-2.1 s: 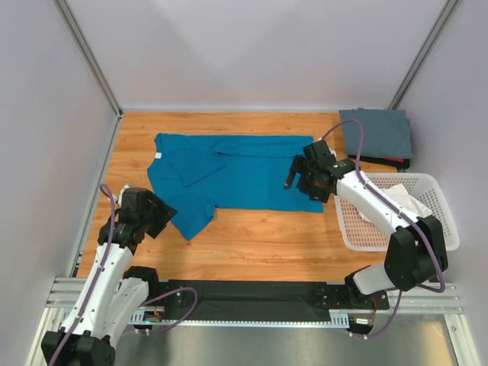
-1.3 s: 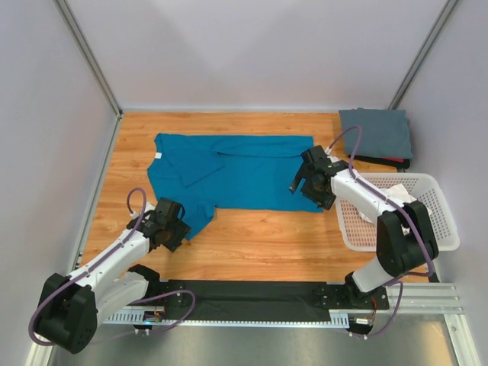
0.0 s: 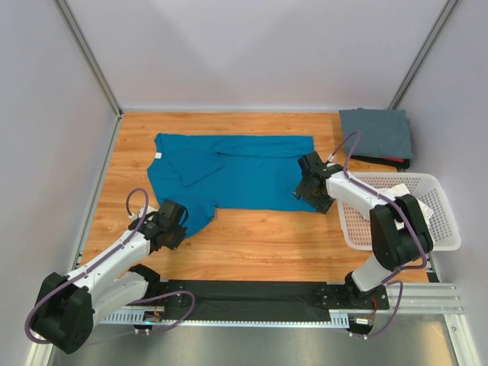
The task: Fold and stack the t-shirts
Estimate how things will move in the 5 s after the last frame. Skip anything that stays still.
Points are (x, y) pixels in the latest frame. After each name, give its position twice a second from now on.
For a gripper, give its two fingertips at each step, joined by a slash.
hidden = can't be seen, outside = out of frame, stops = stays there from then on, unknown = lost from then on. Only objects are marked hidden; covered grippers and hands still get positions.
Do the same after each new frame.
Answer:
robot's left gripper: (183, 237)/(183, 237) (181, 238)/(181, 238) (182, 237)/(182, 237) (184, 238)/(187, 234) (188, 236)/(188, 236) (178, 217)/(178, 217) (174, 196)/(174, 196) (173, 175)/(173, 175) (163, 179)/(163, 179) (147, 185)/(168, 169) (179, 154)/(186, 149)
robot's right gripper: (301, 199)/(318, 210) (304, 203)/(319, 212) (305, 205)/(311, 210) (308, 207)/(308, 207) (309, 208)/(309, 208) (310, 200)/(310, 200) (309, 186)/(309, 186) (312, 190)/(312, 190) (301, 204)/(303, 204) (286, 171)/(307, 174) (286, 147)/(305, 153)

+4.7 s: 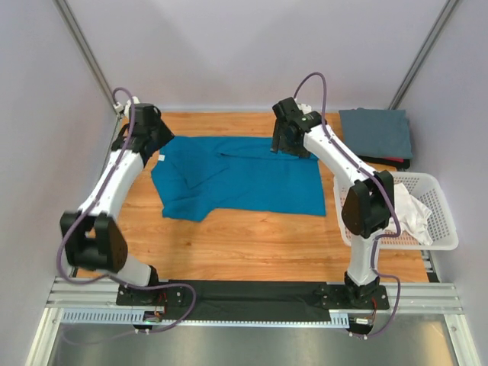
teal t-shirt: (234, 176) (231, 176) (229, 177) (226, 177) (213, 178) stops
robot's left gripper: (162, 140)/(171, 134) (177, 161)/(183, 157) (158, 167)/(162, 163) (150, 168)/(153, 166) (137, 171)/(140, 168) (132, 167)/(135, 164) (121, 159)/(129, 151) (137, 223)/(148, 208) (138, 227)/(143, 219) (140, 228)/(144, 220) (140, 224)/(140, 224)
robot's right gripper: (280, 152)/(300, 156) (290, 159)/(308, 165) (288, 156)/(306, 162) (288, 158)/(306, 164) (286, 161)/(304, 168) (287, 176)/(306, 184) (285, 186)/(305, 194) (289, 198)/(309, 206) stops

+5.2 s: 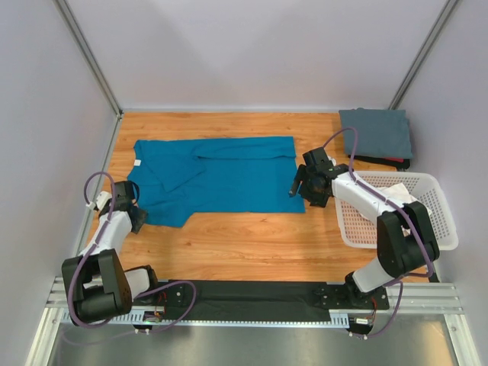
teal t-shirt: (213, 178) (213, 178) (213, 178) (213, 178) (213, 178) (213, 178) (213, 178) (213, 178) (212, 174) (212, 168) (213, 164)
robot's left gripper: (138, 226)/(141, 220) (135, 224)/(140, 217) (142, 217)/(146, 212) (144, 211)/(144, 211) (135, 211)/(135, 211) (136, 216)/(136, 216) (137, 217)/(137, 217) (135, 216)/(135, 216) (129, 201)/(129, 201) (131, 167)/(131, 167) (153, 143)/(153, 143)
robot's right gripper: (292, 196)/(310, 204) (292, 198)/(310, 205) (293, 197)/(311, 204) (293, 196)/(311, 203) (292, 197)/(310, 204) (292, 202)/(309, 209) (295, 206)/(307, 211) (302, 209)/(302, 209) (300, 195)/(300, 195) (299, 179)/(299, 179) (300, 175)/(300, 175)

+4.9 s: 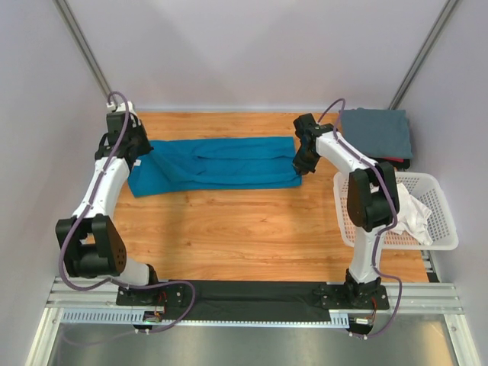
robot's left gripper: (147, 145)/(147, 145) (160, 139)/(160, 139) (164, 135)/(164, 135) (164, 127)/(164, 127) (159, 130)/(159, 130) (155, 128)/(155, 128) (154, 131)/(154, 131) (165, 135)/(165, 135) (163, 137)/(163, 137) (159, 142)/(179, 134) (173, 169)/(188, 156)
robot's right gripper: (300, 174)/(300, 174) (302, 173)/(302, 173) (302, 173)/(302, 173) (303, 170)/(303, 170) (303, 165)/(303, 165) (303, 165)/(303, 165) (302, 163)/(302, 163) (302, 164)/(302, 164) (300, 159)/(307, 163) (298, 156)/(310, 162) (291, 147)/(314, 155)

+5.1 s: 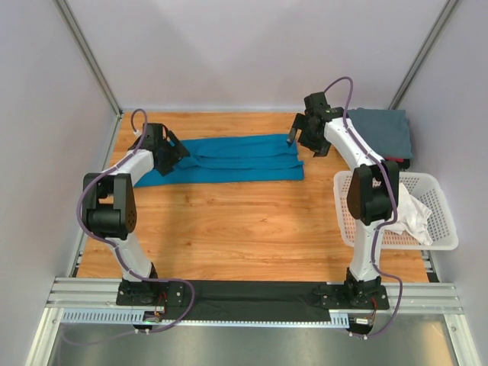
robot's left gripper: (175, 168)/(189, 155) (183, 167)/(188, 162) (185, 149)/(185, 149) (191, 145)/(198, 140) (176, 153)/(191, 142) (165, 164)/(176, 149) (174, 156)/(183, 141) (188, 142)/(197, 129) (197, 138)/(207, 126) (157, 110)/(170, 97) (158, 163)/(168, 149)
robot's right gripper: (292, 146)/(314, 155) (294, 147)/(315, 154) (295, 145)/(316, 152) (295, 145)/(316, 152) (290, 143)/(310, 150) (283, 146)/(302, 152) (283, 147)/(302, 153) (257, 141)/(274, 143) (237, 141)/(252, 143) (204, 150)/(217, 150) (225, 143)/(242, 141)

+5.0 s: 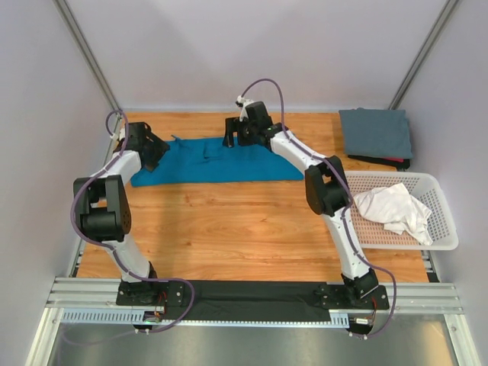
teal t-shirt: (217, 160) (217, 160) (223, 166) (236, 178) (235, 184) stops
robot's left gripper: (158, 163)/(168, 149) (164, 172)/(173, 158) (166, 158)/(176, 145) (199, 140)/(210, 131) (220, 134)/(231, 126) (229, 131)/(240, 124) (210, 98)/(224, 92) (225, 143)/(238, 142) (238, 155)/(249, 156) (242, 154)/(254, 156) (249, 159)/(259, 162)
robot's right gripper: (226, 143)/(242, 141) (254, 162)/(267, 149) (252, 177)/(263, 164) (239, 203)/(255, 192) (228, 211)/(247, 205) (225, 215)/(246, 215) (261, 146)/(279, 152) (255, 137)/(266, 141) (258, 133)/(265, 136) stops

